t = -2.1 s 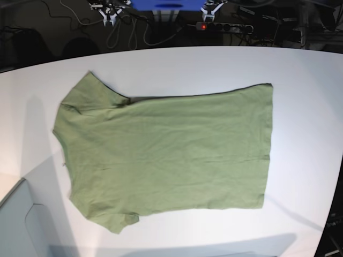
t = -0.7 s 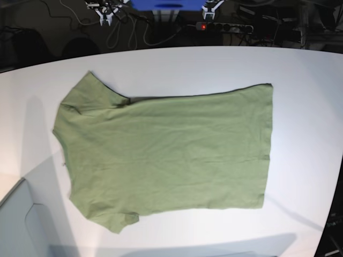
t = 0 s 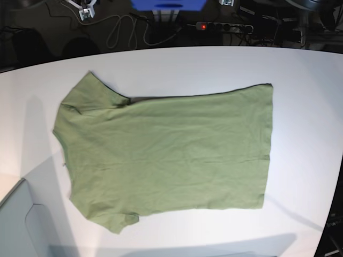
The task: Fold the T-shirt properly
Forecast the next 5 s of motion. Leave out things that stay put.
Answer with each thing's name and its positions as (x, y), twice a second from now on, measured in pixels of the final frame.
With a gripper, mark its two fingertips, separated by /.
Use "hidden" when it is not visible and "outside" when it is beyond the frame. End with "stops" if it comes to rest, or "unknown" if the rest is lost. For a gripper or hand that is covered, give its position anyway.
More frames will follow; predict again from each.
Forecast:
green T-shirt: (163, 151) (163, 151) (163, 151) (163, 151) (163, 151) (163, 151) (163, 151) (163, 151) (163, 150) (163, 142) (167, 132)
robot's left gripper: outside (259, 28)/(256, 28) (299, 62)/(284, 65) (293, 83)/(280, 88) (282, 82)/(271, 86) (276, 83)/(275, 83) (276, 83)/(275, 83) (276, 81)/(275, 82) (276, 81)/(275, 82) (277, 75)/(276, 75) (286, 64)/(285, 64)
robot's right gripper: (92, 7)/(91, 7) (74, 33)/(72, 34) (80, 44)/(65, 49) (79, 46)/(65, 51) (80, 48)/(65, 52) (79, 55)/(65, 59) (87, 74)/(71, 78) (89, 78)/(73, 82) (79, 81)/(79, 81) (76, 73)/(75, 73) (77, 61)/(76, 61)

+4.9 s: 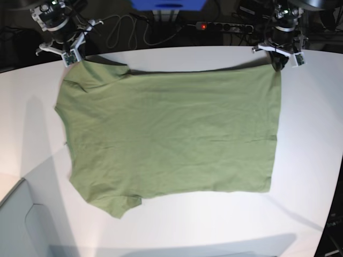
green T-shirt: (167, 133) (168, 128) (168, 128) (169, 133) (170, 138) (171, 142) stops
robot's left gripper: (286, 66)/(285, 66) (286, 59)/(285, 59) (288, 69)/(287, 69) (290, 85)/(289, 86) (293, 94)/(292, 94) (294, 104)/(293, 105) (295, 112)/(294, 113) (295, 117)/(294, 118) (293, 117)/(288, 119) (307, 103)/(295, 110) (295, 99)/(283, 106)
robot's right gripper: (77, 62)/(76, 62) (79, 57)/(79, 57) (78, 72)/(77, 73) (73, 107)/(72, 107) (80, 129)/(80, 130) (81, 133)/(80, 133) (80, 135)/(79, 136) (79, 143)/(79, 143) (80, 144)/(79, 144) (75, 133)/(74, 134) (71, 129)/(70, 129)

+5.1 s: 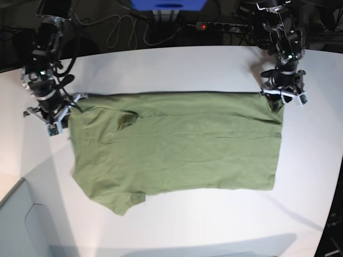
green T-shirt: (171, 145) (171, 145) (171, 145) (170, 142) (165, 118) (164, 105) stops
robot's left gripper: (294, 100)/(282, 106) (288, 101)/(287, 101) (288, 101)/(287, 101) (287, 97)/(287, 97) (285, 72)/(285, 73) (285, 57)/(284, 58) (291, 54)/(275, 60) (308, 85)/(289, 93) (320, 134)/(304, 146) (292, 149)/(274, 156) (289, 148)/(271, 155)
robot's right gripper: (62, 129)/(61, 129) (56, 118)/(56, 118) (71, 105)/(55, 109) (64, 103)/(63, 103) (54, 83)/(53, 84) (52, 69)/(51, 69) (57, 67)/(48, 71) (58, 97)/(39, 105) (54, 113)/(35, 119) stops

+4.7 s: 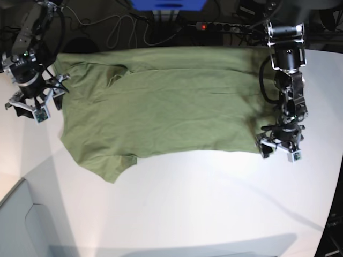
green T-shirt: (164, 105) (165, 105) (165, 105) (165, 105) (165, 105) (165, 105) (165, 105) (166, 104) (167, 103) (167, 100) (167, 95)
robot's left gripper: (291, 149)/(273, 156) (288, 148)/(271, 154) (281, 149)/(280, 149) (280, 148)/(280, 148) (280, 147)/(280, 148) (280, 147)/(280, 147) (280, 145)/(280, 146) (279, 147)/(279, 147) (285, 148)/(285, 148) (286, 137)/(286, 137) (288, 133)/(287, 133)
robot's right gripper: (54, 112)/(35, 119) (55, 113)/(36, 119) (53, 122)/(35, 129) (91, 174)/(75, 180) (113, 186)/(98, 189) (109, 174)/(94, 177) (104, 174)/(104, 174) (94, 177)/(93, 177) (87, 167)/(86, 167) (88, 156)/(87, 157) (81, 148)/(80, 148)

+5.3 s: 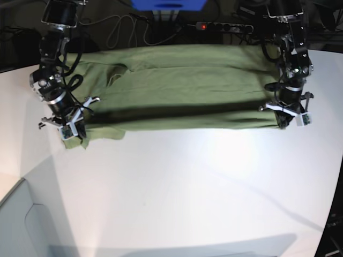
green T-shirt: (166, 90) (166, 87) (165, 86) (164, 84) stops
robot's left gripper: (292, 125)/(291, 125) (289, 116)/(288, 116) (289, 111)/(288, 112) (287, 104)/(286, 104) (284, 101)/(283, 101) (285, 100)/(282, 101) (290, 108)/(281, 111) (291, 108)/(281, 111) stops
robot's right gripper: (79, 140)/(78, 140) (80, 132)/(79, 132) (75, 128)/(74, 129) (75, 123)/(74, 124) (75, 123)/(74, 123) (80, 119)/(66, 125) (86, 125)/(69, 133) (81, 126)/(80, 126) (78, 111)/(77, 111) (80, 98)/(65, 106) (79, 102)/(61, 111)

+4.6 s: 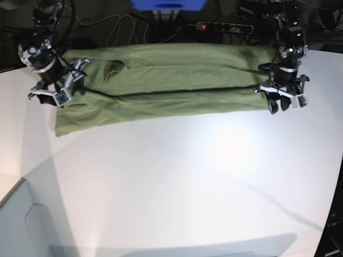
robot's left gripper: (292, 109)/(282, 111) (300, 104)/(285, 109) (286, 105)/(274, 108) (280, 105)/(276, 106) (281, 105)/(280, 105) (285, 95)/(285, 95) (276, 101)/(276, 101) (284, 97)/(284, 97) (276, 94)/(275, 94) (288, 101)/(278, 99) (291, 101)/(281, 100)
robot's right gripper: (78, 99)/(61, 108) (79, 102)/(61, 111) (80, 102)/(62, 111) (80, 101)/(63, 110) (80, 102)/(63, 110) (80, 102)/(62, 111) (80, 102)/(62, 111) (80, 105)/(62, 114) (79, 107)/(62, 116) (94, 107)/(76, 118) (103, 107)/(86, 119)

